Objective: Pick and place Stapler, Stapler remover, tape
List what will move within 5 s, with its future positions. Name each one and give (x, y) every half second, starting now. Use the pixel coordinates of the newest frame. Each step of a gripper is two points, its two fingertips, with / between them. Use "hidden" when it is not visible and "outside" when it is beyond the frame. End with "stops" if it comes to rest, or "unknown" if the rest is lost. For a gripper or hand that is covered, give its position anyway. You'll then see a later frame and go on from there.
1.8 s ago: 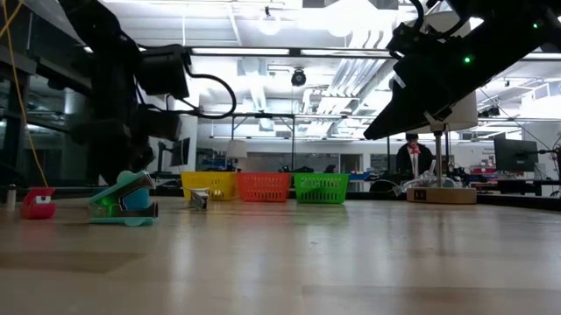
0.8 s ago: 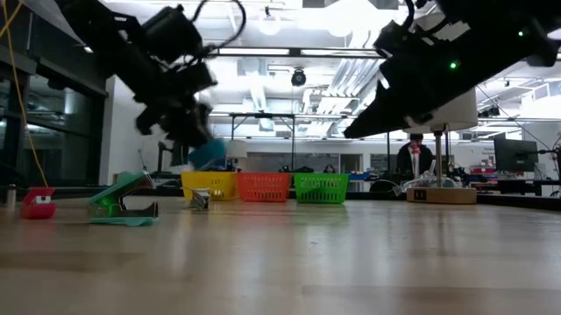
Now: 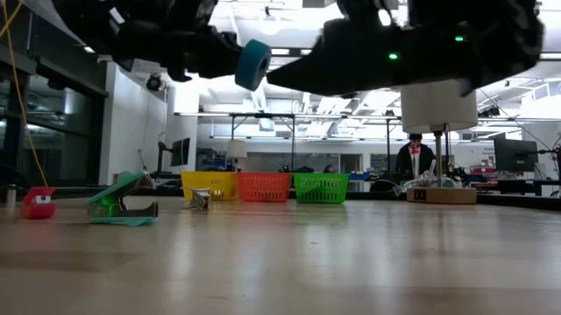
blue tape roll: (252, 65) (252, 57) (251, 51) (255, 60) (282, 102) (308, 134) (310, 150) (310, 157) (309, 160) stops
robot's left gripper: (268, 64)/(266, 64) (269, 58)/(267, 58) (269, 54)/(267, 55) (268, 67)/(264, 70) (258, 89)/(256, 94) stops
robot's right gripper: (267, 79)/(274, 81) (239, 54)/(249, 56) (232, 42)/(239, 46) (238, 59)/(240, 60) (266, 103)/(268, 104) (294, 133)/(296, 134) (299, 149)/(300, 150) (300, 160)/(302, 161) (295, 151)/(299, 155) (297, 153)/(304, 158) (293, 149)/(302, 158)

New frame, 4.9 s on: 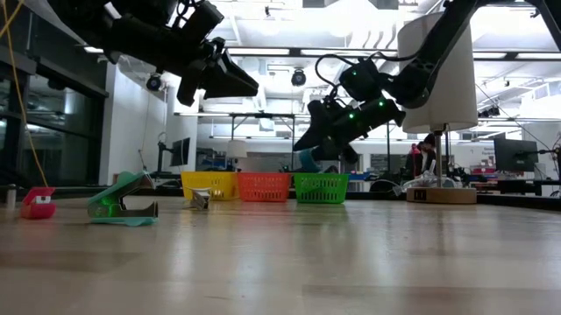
blue tape roll: (310, 161) (311, 162) (309, 163) (308, 177) (311, 185) stops
robot's left gripper: (257, 88)/(256, 93) (257, 87)/(256, 93) (257, 89)/(256, 95) (256, 90)/(255, 96) (245, 99)/(243, 106) (175, 130)/(168, 134) (89, 159)/(77, 160) (9, 163)/outside outside outside (64, 166)/(57, 167)
robot's right gripper: (294, 150)/(303, 158) (294, 148)/(305, 159) (293, 145)/(304, 160) (295, 155)/(308, 163) (304, 157)/(317, 163) (320, 144)/(333, 146) (348, 117)/(357, 124) (357, 113)/(363, 125) (368, 98)/(374, 112) (373, 89)/(378, 105) (366, 89)/(372, 104)

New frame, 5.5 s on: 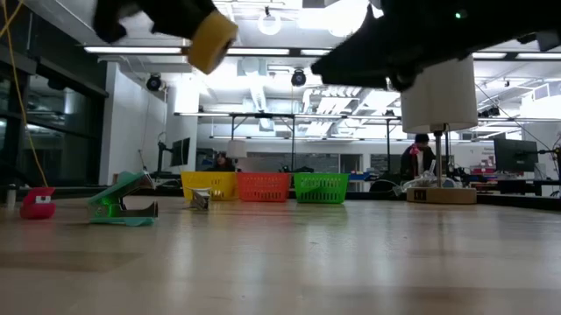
yellow tape roll: (211, 42) (252, 80) (256, 81) (255, 81) (253, 86) (279, 112) (305, 139) (326, 161) (330, 167) (327, 173) (325, 175)
robot's left gripper: (233, 44)/(231, 46) (268, 78)/(267, 80) (269, 78)/(269, 80) (271, 79)/(270, 80) (269, 84)/(267, 86) (263, 92)/(261, 98) (250, 89)/(247, 104) (234, 94)/(229, 109) (232, 97)/(226, 113) (233, 97)/(227, 113) (222, 105)/(214, 120)
robot's right gripper: (313, 71)/(322, 80) (288, 70)/(297, 80) (256, 80)/(267, 90) (227, 74)/(241, 81) (239, 97)/(241, 97) (271, 128)/(273, 128) (302, 156)/(305, 156) (316, 162)/(318, 163) (317, 161)/(320, 163) (314, 156)/(322, 159) (313, 148)/(322, 151)

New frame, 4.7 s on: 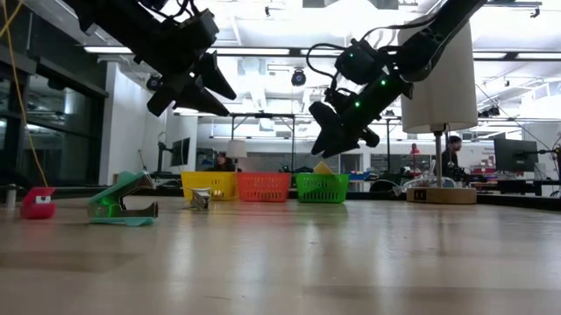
robot's left gripper: (233, 98)/(227, 113) (212, 113)/(201, 128) (165, 150)/(140, 157) (109, 159)/(64, 161) (86, 156)/(32, 158) (90, 156)/(38, 159) (88, 182)/(33, 186) (78, 197)/(19, 201) (81, 197)/(24, 201) (79, 209)/(25, 215) (66, 214)/(35, 217)
robot's right gripper: (313, 153)/(323, 156) (318, 132)/(326, 135) (325, 112)/(331, 116) (337, 87)/(340, 93) (337, 83)/(336, 90) (331, 76)/(331, 84) (333, 74)/(332, 84) stops

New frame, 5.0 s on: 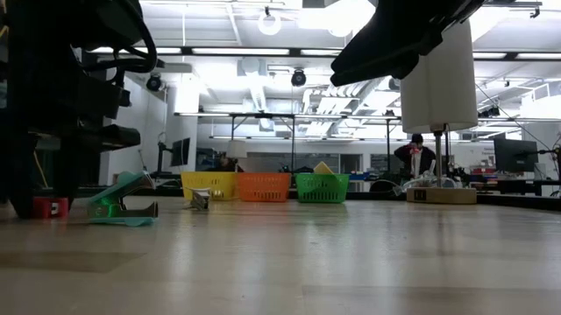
small red stapler: (46, 207) (82, 189) (167, 148) (225, 128) (250, 132) (254, 147) (254, 149) (255, 144) (262, 150) (267, 164) (266, 176)
robot's left gripper: (66, 214)/(35, 217) (74, 209)/(60, 211) (193, 133)/(186, 139) (235, 128)/(232, 132) (256, 131)/(256, 134) (258, 150)/(259, 151) (256, 150)/(258, 151) (256, 149)/(257, 150) (258, 153)/(259, 154) (266, 172)/(267, 173) (263, 174)/(264, 176)
robot's right gripper: (333, 70)/(332, 81) (333, 69)/(333, 81) (334, 69)/(334, 81) (334, 69)/(334, 81) (329, 73)/(331, 80) (332, 77)/(333, 83) (332, 77)/(333, 83) (330, 80)/(332, 85) (331, 80)/(332, 86) (334, 85)/(336, 90) (340, 91)/(342, 96)

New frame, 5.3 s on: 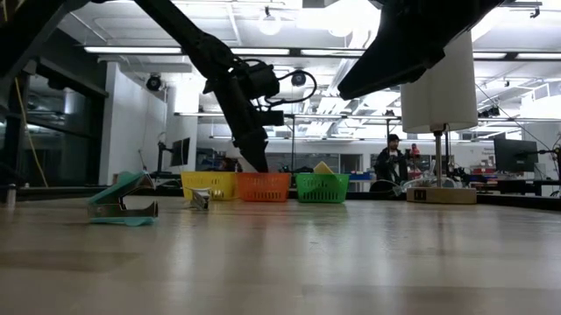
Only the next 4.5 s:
robot's left gripper: (263, 174)/(264, 176) (254, 152)/(253, 154) (198, 142)/(188, 144) (155, 126)/(139, 130) (69, 127)/(40, 131) outside outside outside outside outside
robot's right gripper: (340, 91)/(342, 97) (343, 90)/(344, 96) (352, 85)/(351, 92) (356, 82)/(353, 90) (355, 81)/(353, 90) (356, 80)/(354, 90) (356, 82)/(352, 90) stops

